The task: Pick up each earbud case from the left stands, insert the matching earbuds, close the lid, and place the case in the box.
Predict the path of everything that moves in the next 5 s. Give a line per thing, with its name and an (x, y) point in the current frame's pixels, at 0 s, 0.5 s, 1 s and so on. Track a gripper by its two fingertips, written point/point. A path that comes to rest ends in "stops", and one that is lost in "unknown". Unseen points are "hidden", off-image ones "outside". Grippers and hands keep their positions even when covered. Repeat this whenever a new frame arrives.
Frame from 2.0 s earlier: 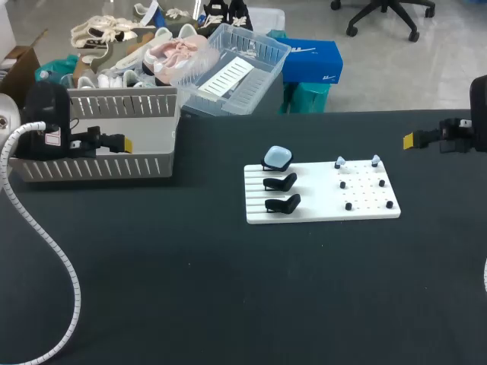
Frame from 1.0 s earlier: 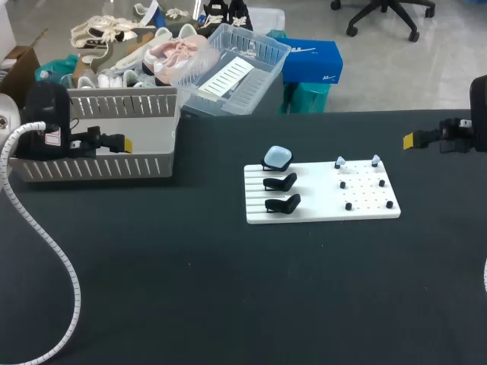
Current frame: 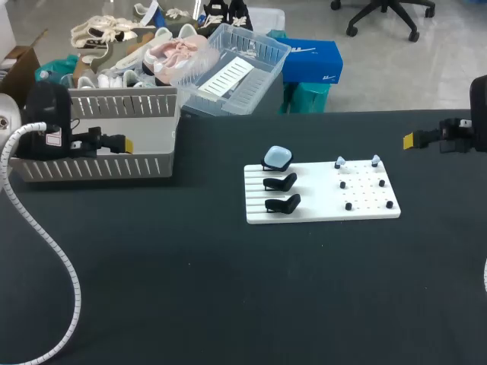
robot's left gripper: (96, 153)/(132, 149) (121, 135)/(152, 145) (147, 124)/(167, 149) (177, 120)/(189, 149) (211, 128)/(219, 157) (232, 140)/(238, 164) (243, 144)/(248, 164) (259, 149)/(261, 162) (267, 153)/(270, 166) (271, 154)/(274, 166) (273, 156)/(276, 167)

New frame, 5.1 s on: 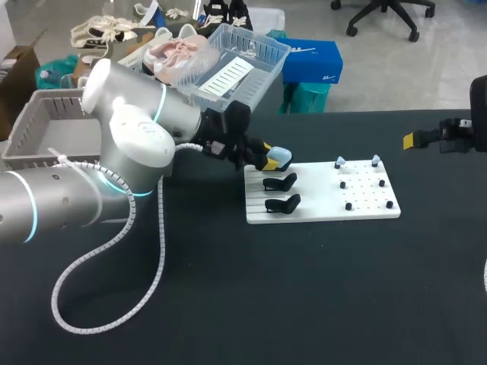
light blue earbud case: (279, 157) (280, 154) (279, 149) (277, 143) (276, 141) (275, 143) (279, 147) (291, 156) (298, 162) (300, 163) (301, 164)
robot's left gripper: (274, 156)/(276, 167) (274, 157)/(276, 165) (274, 150)/(275, 157) (272, 136)/(272, 144) (272, 142)/(272, 152) (271, 144)/(271, 153) (272, 144)/(272, 154) (292, 159)/(292, 168) (295, 164)/(296, 173) stops
robot's right gripper: (407, 145)/(441, 148) (407, 145)/(441, 148) (407, 145)/(441, 148) (407, 145)/(441, 148) (407, 145)/(441, 148) (407, 145)/(441, 148) (407, 145)/(441, 148) (407, 145)/(441, 148) (407, 145)/(441, 148) (390, 152)/(423, 151) (365, 167)/(397, 160)

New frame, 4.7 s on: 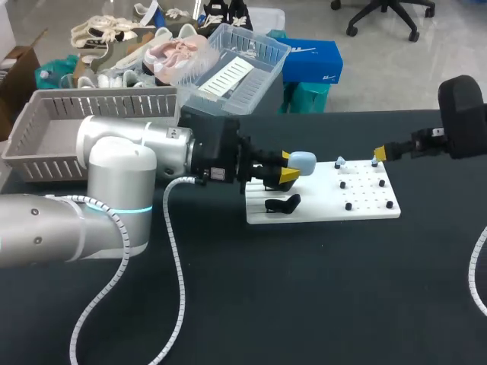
robot's right gripper: (378, 157)/(410, 153) (356, 170)/(388, 163) (329, 180)/(361, 171) (315, 180)/(347, 174) (310, 176)/(342, 171) (311, 174)/(343, 170) (309, 172)/(342, 169) (309, 170)/(342, 167) (308, 171)/(341, 168) (308, 169)/(341, 166) (307, 158)/(341, 154)

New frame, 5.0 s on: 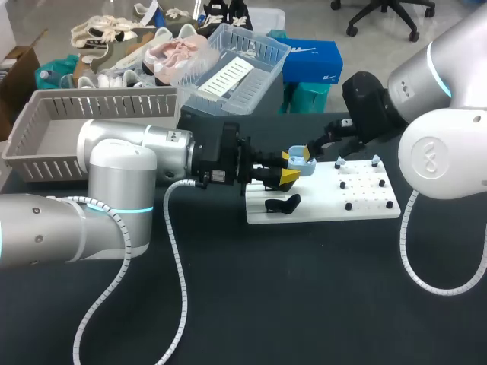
robot's right gripper: (307, 158)/(341, 154) (326, 138)/(360, 132) (370, 154)/(407, 139) (366, 168)/(403, 147) (368, 168)/(392, 152) (370, 168)/(392, 154) (371, 167)/(388, 157) (372, 166)/(385, 157) (373, 166)/(385, 158) (376, 163)/(381, 160) (376, 163)/(381, 160)

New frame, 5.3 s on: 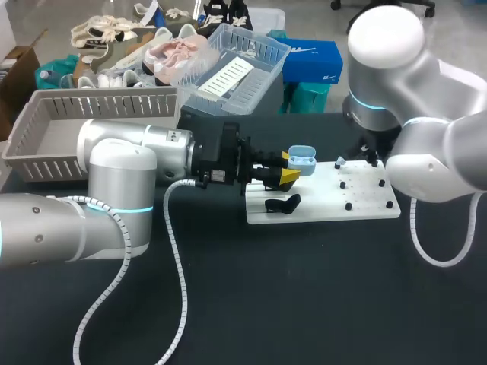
light blue earbud: hidden hidden (355, 137) (360, 137) (354, 140) (346, 144) (336, 153) (328, 156) (326, 153) (326, 151) (320, 151)
robot's right gripper: (375, 159)/(380, 156) (371, 143)/(377, 140) (360, 138)/(366, 135) (367, 139)/(373, 135) (367, 137)/(373, 134) (361, 144)/(367, 142) (330, 155)/(338, 155) (323, 159)/(331, 159) (321, 154)/(330, 155) (325, 158)/(333, 159) (318, 155)/(326, 155)

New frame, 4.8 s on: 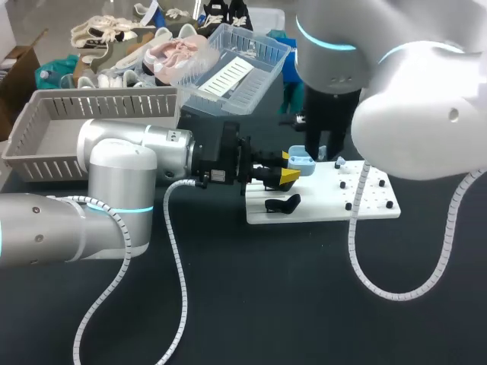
light blue earbud: (322, 153) (318, 149) (315, 146) (313, 144) (312, 150) (312, 150) (311, 151) (312, 153) stops
robot's right gripper: (320, 157)/(329, 156) (316, 154)/(324, 154) (314, 148)/(323, 148) (311, 146)/(319, 145) (311, 151)/(319, 151) (311, 152)/(318, 151) (310, 153)/(318, 152) (310, 155)/(317, 154) stops

